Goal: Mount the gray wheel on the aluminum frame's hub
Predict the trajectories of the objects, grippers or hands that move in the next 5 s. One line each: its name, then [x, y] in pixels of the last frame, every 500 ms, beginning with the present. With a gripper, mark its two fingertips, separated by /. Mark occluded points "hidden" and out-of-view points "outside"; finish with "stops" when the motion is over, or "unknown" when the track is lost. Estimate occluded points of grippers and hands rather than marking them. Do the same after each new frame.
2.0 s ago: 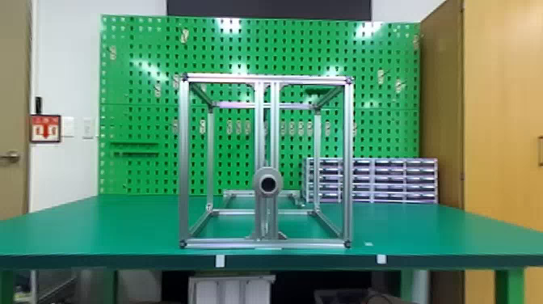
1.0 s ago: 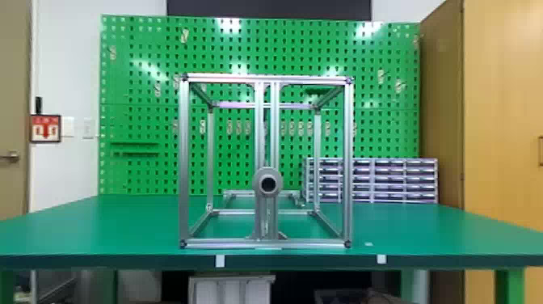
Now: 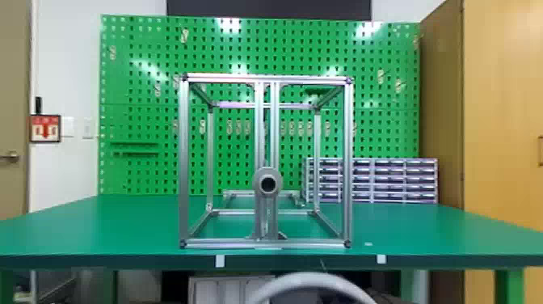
gray five-spoke wheel: [307, 302] [284, 302] [263, 257] [257, 231] [258, 225] [259, 218] [261, 217] [262, 220] [263, 222] [260, 223] [256, 223]
robot's left gripper: outside outside outside outside outside outside outside [131, 300]/[186, 293] [153, 270]/[199, 258] [168, 260]/[203, 250] [179, 245]/[201, 239]
robot's right gripper: outside [356, 302]/outside [338, 261]/[345, 263] [334, 240]/[341, 241] [336, 229]/[342, 231] [337, 230]/[343, 231] [337, 230]/[343, 231] [338, 232]/[344, 234] [335, 234]/[342, 236] [331, 235]/[337, 237] [329, 235]/[335, 237]

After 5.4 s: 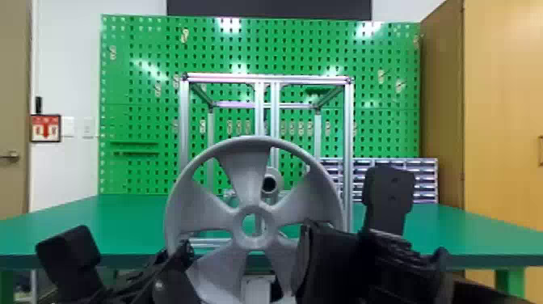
gray five-spoke wheel: [254, 224] [251, 223] [252, 218] [254, 215] [258, 203] [258, 193] [258, 189] [260, 186] [263, 186] stops
robot's left gripper: [182, 243]/[196, 240] [180, 237]/[193, 234] [186, 229]/[199, 225] [187, 223]/[196, 220] [193, 209]/[203, 206] [188, 199]/[198, 196] [186, 195]/[197, 192] [194, 193]/[205, 190] [203, 192]/[214, 189] [202, 190]/[213, 187] [200, 188]/[211, 185]
robot's right gripper: [328, 235]/[334, 236] [326, 235]/[332, 236] [321, 231]/[327, 233] [323, 228]/[329, 230] [323, 220]/[328, 222] [323, 211]/[329, 212] [323, 207]/[329, 208] [323, 204]/[328, 206] [321, 206]/[326, 207] [322, 202]/[327, 203] [325, 198]/[330, 199]

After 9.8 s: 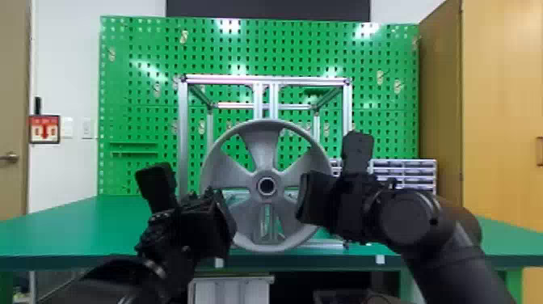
robot's left gripper: [196, 193]/[208, 190] [197, 192]/[208, 190] [189, 195]/[215, 190] [182, 199]/[225, 190] [181, 199]/[225, 189] [172, 201]/[217, 192] [156, 221]/[206, 215] [140, 245]/[192, 244] [119, 285]/[175, 282] [121, 302]/[178, 302] outside
robot's right gripper: [326, 205]/[330, 206] [326, 205]/[331, 206] [314, 201]/[342, 207] [306, 200]/[350, 210] [304, 198]/[349, 208] [307, 196]/[353, 209] [319, 221]/[369, 234] [317, 243]/[370, 248] [310, 277]/[363, 274] [321, 302]/[378, 302] outside

